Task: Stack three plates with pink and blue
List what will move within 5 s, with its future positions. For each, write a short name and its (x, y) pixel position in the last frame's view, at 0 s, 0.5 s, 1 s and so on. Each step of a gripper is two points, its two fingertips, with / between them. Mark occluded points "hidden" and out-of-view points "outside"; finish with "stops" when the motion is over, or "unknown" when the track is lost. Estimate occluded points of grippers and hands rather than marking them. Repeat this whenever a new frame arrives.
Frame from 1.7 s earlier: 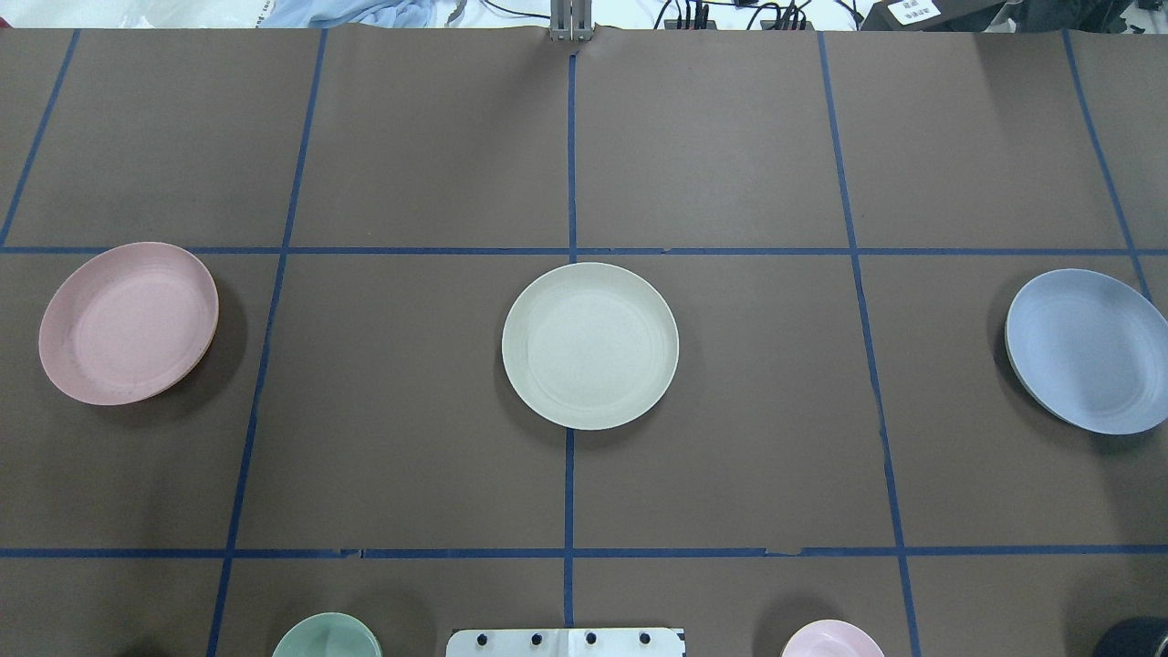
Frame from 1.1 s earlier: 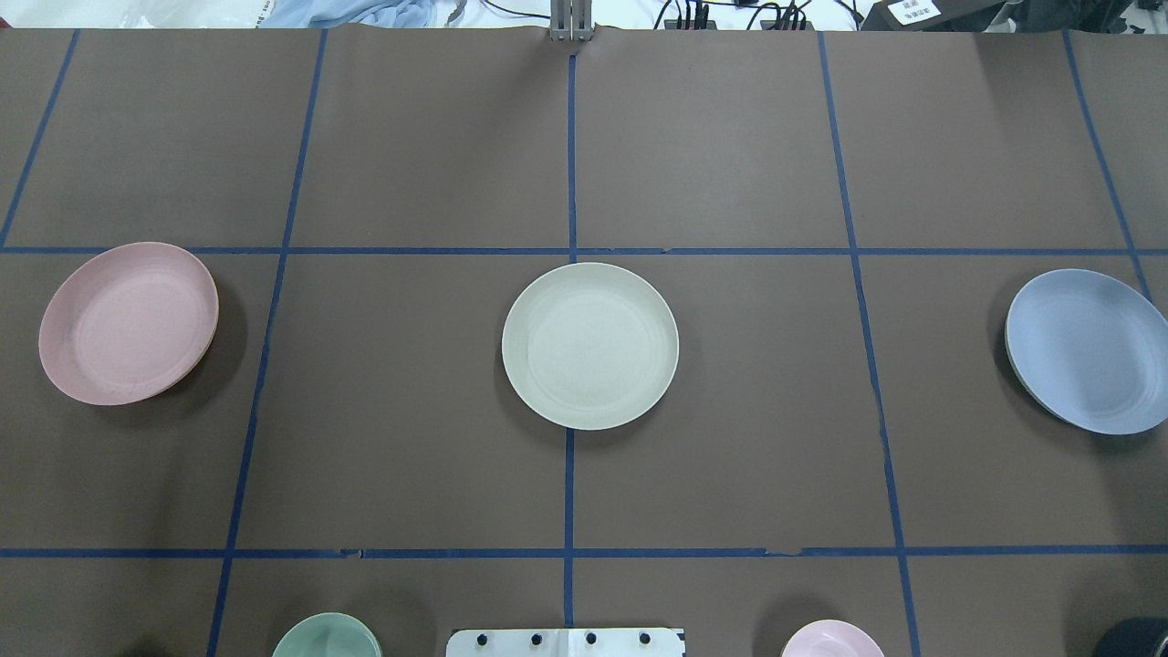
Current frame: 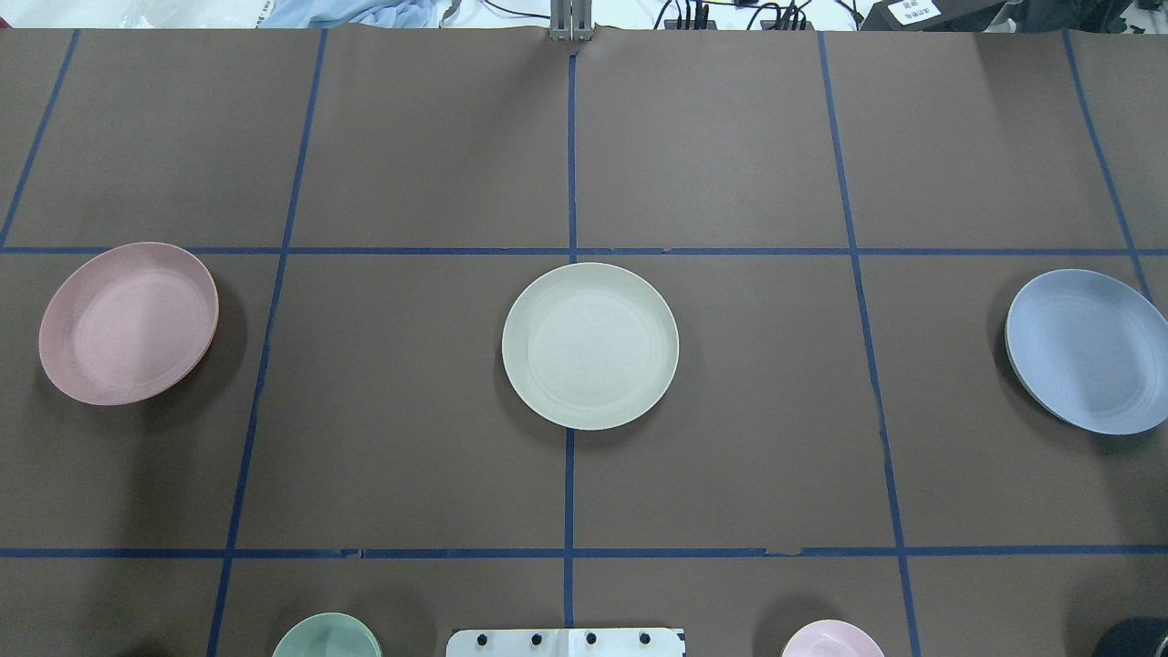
pink plate: (128, 323) (130, 327) (132, 330) (135, 334) (144, 301) (166, 263) (232, 215) (285, 196) (326, 205) (368, 220) (482, 289)
blue plate: (1090, 350) (1090, 350) (1090, 350) (1090, 350) (1090, 350) (1090, 350) (1090, 350) (1090, 350) (1084, 354) (1069, 363) (1054, 322)
robot's left gripper: outside outside/(38, 303) (22, 333)/(73, 328) (58, 343)/(66, 342) (48, 316)/(53, 316) (63, 255)/(67, 255) (125, 210)/(129, 208) (197, 212)/(200, 211) (209, 214)/(212, 212) (271, 240)/(275, 238) (386, 316)/(389, 315)
robot's right gripper: outside outside outside outside outside outside outside (1161, 358)/outside outside (1148, 350)/(1152, 350) (1136, 315)/(1138, 315)

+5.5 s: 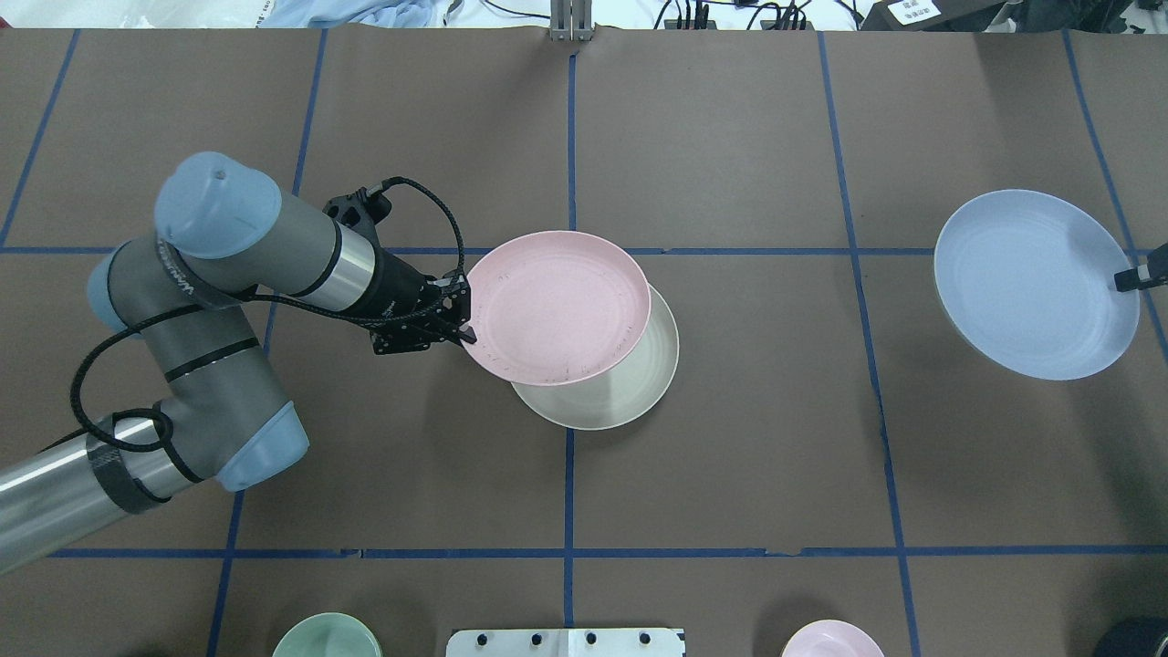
pink plate: (555, 307) (584, 325) (592, 340) (593, 343) (593, 343) (593, 343) (593, 343) hidden hidden hidden hidden
blue plate: (1037, 285) (1026, 261) (995, 243) (874, 255) (727, 278) (641, 314) (613, 336) (595, 338) stops
robot's left gripper: (466, 339)/(469, 337) (506, 362)/(509, 360) (490, 369)/(520, 350) (405, 318)/(462, 283) (290, 258)/(355, 240) (225, 241)/(292, 233) (219, 243)/(286, 234) (214, 246)/(281, 238) (211, 248)/(279, 239) (191, 242)/(259, 236) (47, 206)/(121, 215)
robot's right gripper: (1120, 285)/(1123, 286) (1107, 262)/(1110, 263) (1089, 255)/(1092, 256) (975, 240)/(978, 241) (815, 282)/(818, 283) (725, 319)/(728, 319) (689, 337)/(693, 337) (682, 331)/(685, 331) (683, 321)/(688, 321) (705, 271)/(762, 280) (848, 240)/(919, 233)

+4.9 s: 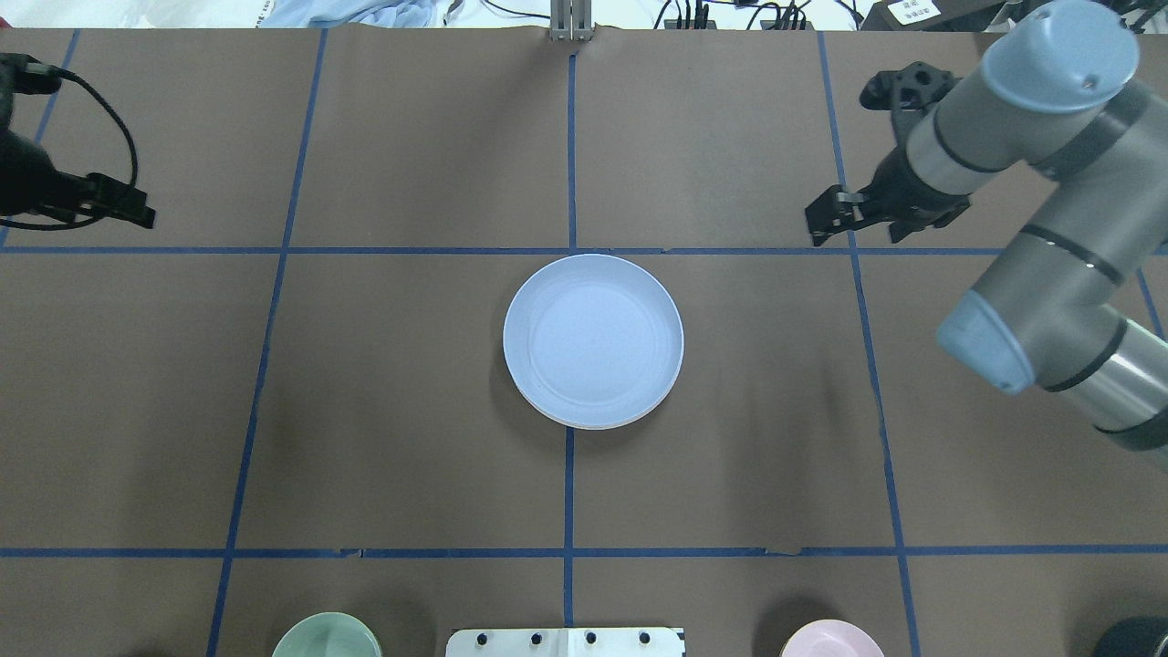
robot's left gripper: (79, 214)/(151, 220) outside outside outside outside outside outside outside stops
robot's right gripper: (815, 241)/(886, 238) (1036, 240)/(1108, 217) outside outside outside outside outside outside stops

